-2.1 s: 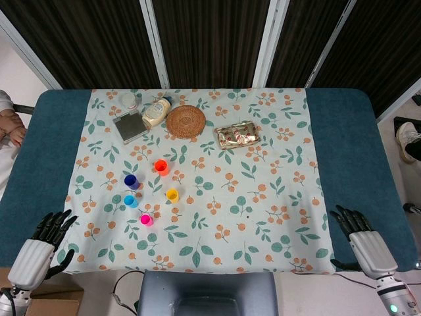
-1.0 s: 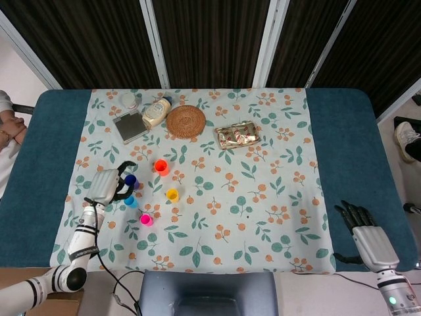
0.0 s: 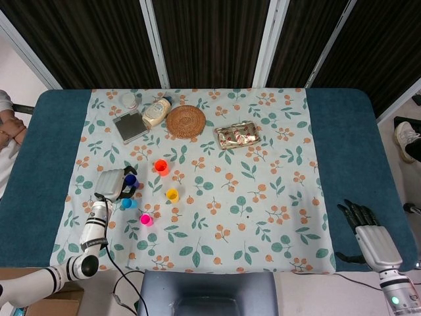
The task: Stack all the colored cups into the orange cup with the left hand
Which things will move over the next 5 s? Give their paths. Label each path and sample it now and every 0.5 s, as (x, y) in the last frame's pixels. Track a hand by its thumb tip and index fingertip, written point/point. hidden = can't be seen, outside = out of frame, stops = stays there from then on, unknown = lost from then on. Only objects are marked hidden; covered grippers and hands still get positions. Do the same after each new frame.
dark blue cup: (132, 181) (131, 176) (148, 161) (156, 161) (159, 164) stops
yellow cup: (172, 196) (172, 196) (172, 196) (172, 196) (172, 196) (172, 196) (172, 196) (172, 188) (171, 176) (162, 163) (160, 164)
left robot hand: (134, 186)/(136, 174) (134, 181)/(136, 170) (151, 167)/(152, 155) (159, 166)/(160, 155) (164, 171)/(164, 148) (174, 191)/(177, 160) (175, 203)/(181, 181) (172, 195)/(177, 180) (171, 182)/(175, 169) (162, 169)/(164, 157) (161, 170)/(163, 158)

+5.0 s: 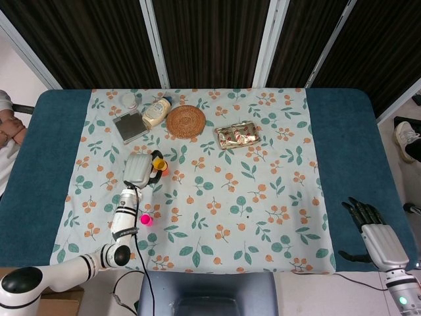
light blue cup: hidden hidden (131, 201) (131, 201) (132, 199) (141, 176) (151, 160) (157, 164) (161, 165) stops
left robot hand: (160, 170)/(162, 158) (152, 182)/(156, 163) (135, 202)/(139, 177) (129, 209)/(134, 191) (130, 205)/(134, 193) (140, 181)/(142, 170) (150, 166)/(152, 154) (156, 169)/(157, 158) (160, 172)/(159, 142) (151, 210)/(156, 177) (145, 231)/(152, 203)

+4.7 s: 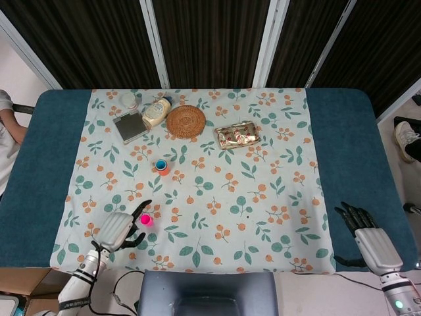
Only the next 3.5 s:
pink cup: (147, 220) (147, 220) (145, 215) (150, 192) (160, 163) (162, 162) (160, 162) (159, 164)
left robot hand: (144, 233)/(151, 201) (147, 229)/(153, 205) (147, 221)/(151, 206) (152, 198)/(155, 188) (163, 168)/(164, 158) (165, 167)/(166, 157) (161, 168)/(162, 150) (146, 192)/(149, 162)

